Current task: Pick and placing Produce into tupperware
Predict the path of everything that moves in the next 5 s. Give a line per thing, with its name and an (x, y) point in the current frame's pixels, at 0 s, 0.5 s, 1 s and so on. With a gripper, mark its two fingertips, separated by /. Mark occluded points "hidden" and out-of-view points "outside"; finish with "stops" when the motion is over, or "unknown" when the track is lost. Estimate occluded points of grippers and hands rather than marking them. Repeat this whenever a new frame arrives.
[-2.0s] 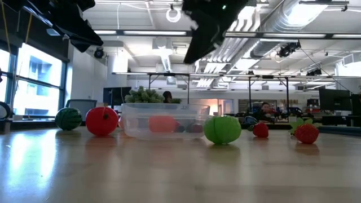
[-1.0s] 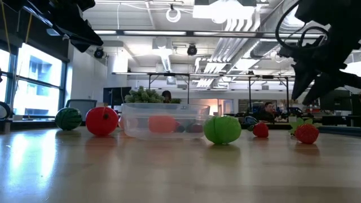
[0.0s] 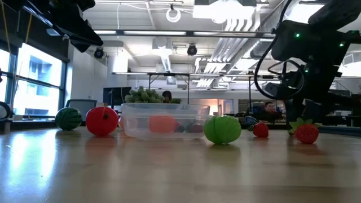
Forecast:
small dark berry: (292, 133) (292, 133) (292, 133) (287, 128) (259, 105) (233, 98) (209, 103) (185, 108) (177, 114) (178, 120) (180, 126)
robot's right gripper: (288, 130)/(299, 131) (285, 137)/(300, 138) (287, 136)/(297, 137) (288, 136)/(295, 137) (267, 121)/(274, 122) (204, 44)/(207, 47) (177, 15)/(177, 20) (169, 97)/(171, 99) (175, 117)/(177, 117) stops

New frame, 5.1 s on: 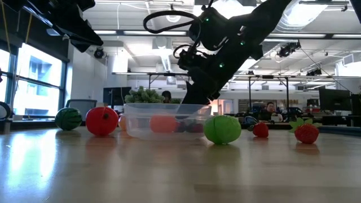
small red strawberry: (259, 130) (259, 130) (259, 130) (259, 130) (259, 130) (259, 130) (259, 129) (264, 129) (267, 129) stops
robot's right gripper: (177, 118)/(179, 118) (164, 87)/(168, 90) (203, 43)/(209, 46) (267, 71)/(276, 73) (254, 93)/(262, 94) (258, 121)/(265, 118) (254, 126)/(263, 123) (257, 131)/(265, 128) (260, 137)/(269, 135) stops

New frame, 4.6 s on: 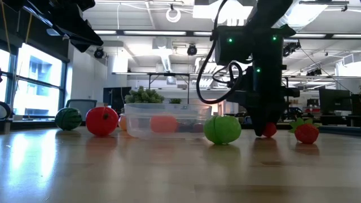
small red strawberry: (267, 129) (268, 129) (269, 129) (267, 130) (267, 130) (266, 129) (262, 126) (247, 112) (215, 95) (174, 81) (174, 93)
robot's right gripper: (259, 137)/(268, 134) (261, 137)/(270, 134) (260, 135)/(272, 131) (261, 136)/(275, 133) (259, 135)/(274, 133) (261, 135)/(271, 133) (258, 132)/(267, 130) (245, 119)/(253, 116) (209, 93)/(217, 91) (163, 80)/(167, 83) (175, 90)/(175, 95)

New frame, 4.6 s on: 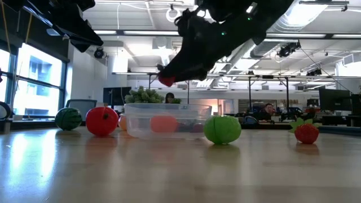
small red strawberry: (166, 78) (176, 97) (185, 117) (190, 125) (193, 126) stops
robot's right gripper: (162, 77)/(164, 81) (179, 95)/(180, 100) (179, 98)/(182, 103) (181, 100)/(184, 106) (186, 68)/(188, 76) (250, 58)/(259, 67) (303, 57)/(319, 66) (314, 83)/(335, 88) (315, 117)/(336, 119) (298, 128)/(325, 131) (290, 133)/(318, 137)

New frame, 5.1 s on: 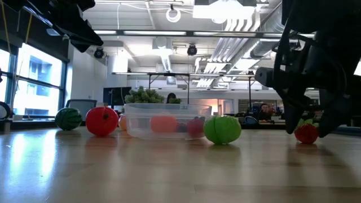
strawberry with light green leaves: (306, 131) (306, 131) (306, 131) (299, 127) (290, 121) (282, 116) (257, 74) (217, 37) (182, 42) (183, 78) (188, 107)
robot's right gripper: (288, 133)/(317, 137) (288, 134)/(316, 137) (292, 135)/(320, 137) (298, 136)/(319, 138) (297, 135)/(315, 136) (279, 125)/(294, 126) (239, 61)/(249, 65) (210, 43)/(219, 47) (172, 26)/(176, 36) (175, 84)/(179, 89) (181, 105)/(187, 107)

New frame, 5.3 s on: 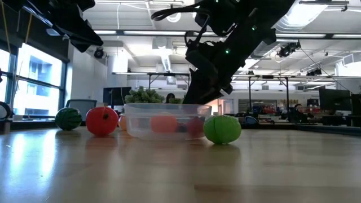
strawberry with light green leaves: (191, 116) (190, 124) stops
robot's right gripper: (184, 108)/(190, 110) (175, 98)/(183, 102) (167, 43)/(174, 55) outside outside outside (208, 0)/(226, 20) (208, 56)/(231, 71) (212, 78)/(236, 90) (224, 101)/(250, 109) (216, 101)/(242, 110)

